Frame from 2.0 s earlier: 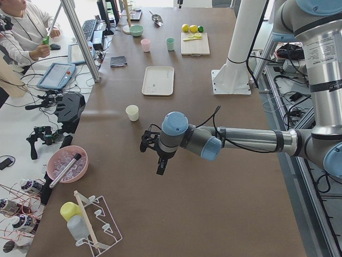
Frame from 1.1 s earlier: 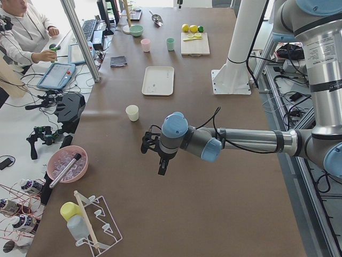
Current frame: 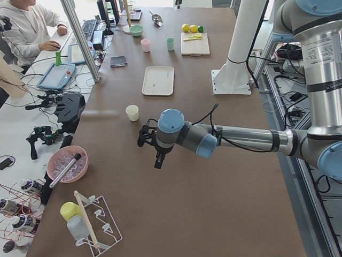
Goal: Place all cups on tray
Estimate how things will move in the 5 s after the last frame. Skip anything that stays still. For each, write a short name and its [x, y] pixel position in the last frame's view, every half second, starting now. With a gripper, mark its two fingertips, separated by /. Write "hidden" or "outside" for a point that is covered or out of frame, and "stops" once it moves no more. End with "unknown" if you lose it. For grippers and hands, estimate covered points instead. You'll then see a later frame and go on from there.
green cup: [170, 44] [170, 44] [170, 44] [170, 44] [170, 47] [169, 51] [168, 54] [168, 59] [169, 64] hidden hidden
blue cup: hidden hidden hidden hidden hidden hidden [177, 120] [177, 120] [176, 119] [171, 105] [166, 90]
robot's left gripper: [158, 165]/[163, 148] [158, 168]/[163, 151] [158, 168]/[162, 150] [157, 167]/[161, 149] [156, 164]/[159, 147] [155, 143]/[156, 128] [163, 126]/[163, 113] [172, 126]/[174, 115] [175, 125]/[176, 119] [169, 101]/[169, 101] [162, 86]/[162, 86]
robot's right gripper: [178, 11]/[176, 7] [172, 17]/[170, 14] [170, 32]/[168, 29] [171, 42]/[169, 39] [171, 44]/[170, 42] [169, 44]/[169, 44] [167, 51]/[167, 51] [170, 59]/[170, 59] [169, 62]/[169, 62] [168, 64]/[169, 64] [167, 65]/[167, 62]

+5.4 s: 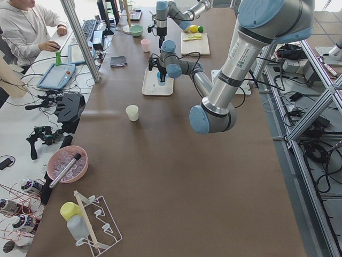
pink cup: [145, 45] [145, 45] [145, 45] [146, 46] [147, 47] [148, 48] [155, 58] [160, 68] [158, 68] [156, 68] [155, 69]
cream cup: [133, 113] [133, 113] [133, 113] [133, 113] [133, 113] [133, 113] [133, 113] [133, 111] [133, 101] [135, 92] [141, 89]
robot's left gripper: [161, 82]/[161, 82] [161, 85]/[161, 78] [151, 93]/[153, 81] [148, 105]/[150, 93] [146, 117]/[148, 106] [136, 117]/[138, 108] [132, 118]/[133, 109] [134, 117]/[136, 112] [134, 109]/[134, 109] [135, 93]/[135, 92] [142, 83]/[142, 82]
robot's right gripper: [161, 55]/[163, 51] [152, 41]/[152, 37] [147, 40]/[148, 35] [146, 45]/[148, 40] [148, 46]/[148, 45] [149, 46]/[149, 46] [156, 59]/[156, 58] [163, 67]/[163, 66] [162, 67]/[162, 66] [157, 64]/[157, 64] [155, 65]/[156, 63]

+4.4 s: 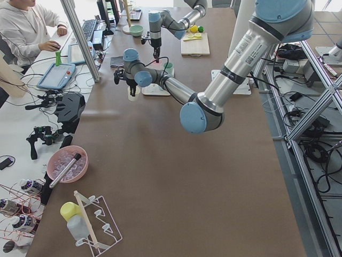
cream cup: [134, 93] [139, 90] [145, 86] [148, 84] stops
robot's left gripper: [134, 96]/[134, 96] [140, 84]/[140, 84] [146, 83]/[146, 83] [145, 87]/[145, 80] [141, 91]/[142, 82] [136, 115]/[141, 104] [138, 156]/[147, 142] [150, 174]/[158, 157] [150, 176]/[158, 160] [149, 176]/[158, 160] [147, 175]/[156, 159]
robot's right gripper: [158, 64]/[158, 64] [155, 66]/[156, 64] [153, 59]/[155, 55] [151, 53]/[153, 49] [147, 46]/[150, 43] [148, 30]/[149, 26] [157, 17]/[156, 13] [162, 13]/[161, 9] stops

